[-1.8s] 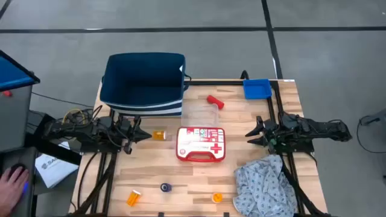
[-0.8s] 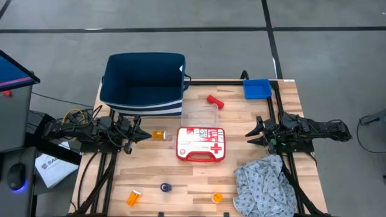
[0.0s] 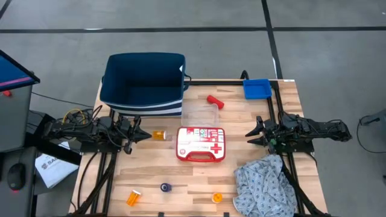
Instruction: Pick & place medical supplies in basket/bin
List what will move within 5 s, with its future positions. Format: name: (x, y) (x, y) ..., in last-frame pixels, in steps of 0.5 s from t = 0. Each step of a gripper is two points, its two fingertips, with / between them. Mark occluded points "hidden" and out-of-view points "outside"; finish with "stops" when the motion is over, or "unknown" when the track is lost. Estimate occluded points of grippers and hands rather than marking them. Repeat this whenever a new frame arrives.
robot's right gripper: (247, 141)/(245, 136) (247, 141)/(245, 136) (247, 141)/(245, 136) (247, 141)/(245, 136) (247, 141)/(245, 136) (247, 143)/(245, 137) (247, 144)/(245, 139) (248, 149)/(246, 143) (246, 143)/(244, 137) (245, 139)/(243, 134) (246, 139)/(243, 134)

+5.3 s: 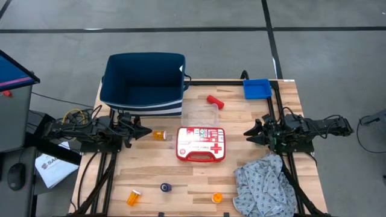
light blue patterned hospital gown: (265, 189) (265, 189) (265, 189) (265, 189) (265, 189) (265, 189) (265, 189) (265, 190) (264, 193) (261, 193) (256, 190)
robot's left gripper: (152, 131)/(152, 131) (152, 130)/(152, 130) (152, 132)/(152, 132) (149, 134)/(145, 136) (149, 135)/(144, 138) stops
robot's right gripper: (245, 139)/(243, 134) (245, 138)/(243, 134) (252, 147)/(248, 146) (259, 170)/(254, 169) outside/(271, 212) (263, 194)/(264, 183) (264, 187)/(266, 175) (264, 192)/(268, 182) (258, 197)/(262, 190) (254, 195)/(255, 194) (256, 192)/(256, 192)

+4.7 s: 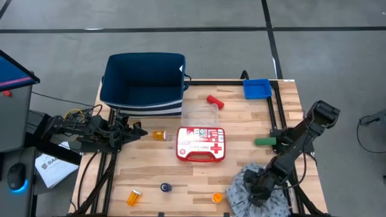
light blue patterned hospital gown: (258, 192) (256, 189) (254, 179) (248, 165) (234, 145) (221, 124) (212, 94) (194, 68) (167, 56) (145, 56) (141, 62)
orange pill bottle: (217, 198) (217, 198) (212, 197) (209, 197) stops
robot's right gripper: (252, 195)/(252, 195) (255, 190)/(256, 190) (260, 179)/(260, 179) (258, 170)/(258, 169) (247, 152)/(248, 151) (232, 124)/(233, 124) (222, 89)/(223, 88) (211, 56)/(211, 56) (179, 47)/(179, 46) (157, 41)/(157, 41) (148, 48)/(149, 48)

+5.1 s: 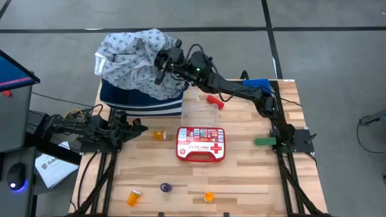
light blue patterned hospital gown: (141, 63) (146, 75) (150, 87) stops
robot's right gripper: (149, 49)/(149, 48) (150, 54)/(154, 50) (154, 48)/(162, 38) (188, 87)/(193, 78) (192, 98)/(196, 89) (189, 91)/(194, 83) (187, 91)/(192, 84) (187, 90)/(188, 88) (188, 91)/(188, 91) (188, 78)/(188, 78) (175, 75)/(175, 75)

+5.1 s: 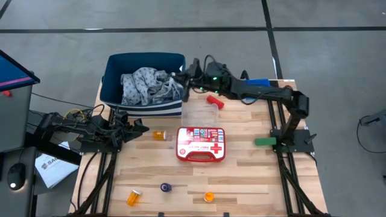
robot's left gripper: (149, 129)/(143, 134) (149, 130)/(143, 134) (149, 131)/(142, 135) (149, 132)/(142, 136) (148, 132)/(141, 136) (148, 131)/(141, 136) (148, 131)/(141, 136) (148, 130)/(142, 136) (141, 130)/(132, 136) (131, 122)/(120, 129) (140, 123)/(129, 130)
robot's right gripper: (170, 77)/(170, 77) (158, 81)/(158, 81) (159, 79)/(159, 79) (159, 80)/(160, 77) (161, 74)/(165, 67) (160, 85)/(163, 77) (165, 45)/(169, 36) (174, 56)/(177, 46) (218, 110)/(220, 102) (243, 130)/(247, 121) (262, 145)/(265, 136)

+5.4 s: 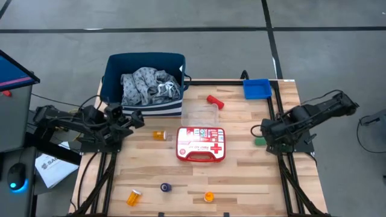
green bandage roll: (265, 142) (265, 142) (265, 142) (265, 142) (265, 141) (265, 141) (259, 140) (233, 130) (220, 138) (206, 147) (198, 152)
robot's left gripper: (146, 124)/(135, 131) (155, 127)/(146, 134) (157, 127)/(148, 134) (156, 127)/(147, 134) (156, 127)/(147, 134) (155, 127)/(146, 134) (155, 127)/(147, 134) (163, 129)/(156, 136) (177, 136)/(173, 146) (183, 139)/(178, 150) (183, 140)/(178, 152)
robot's right gripper: (268, 143)/(271, 133) (272, 146)/(271, 136) (266, 145)/(265, 136) (263, 147)/(263, 137) (265, 144)/(265, 135) (265, 143)/(265, 139) (259, 146)/(259, 143) (230, 124)/(231, 123) (214, 148)/(214, 146) (200, 151)/(199, 150) (197, 150)/(197, 149)

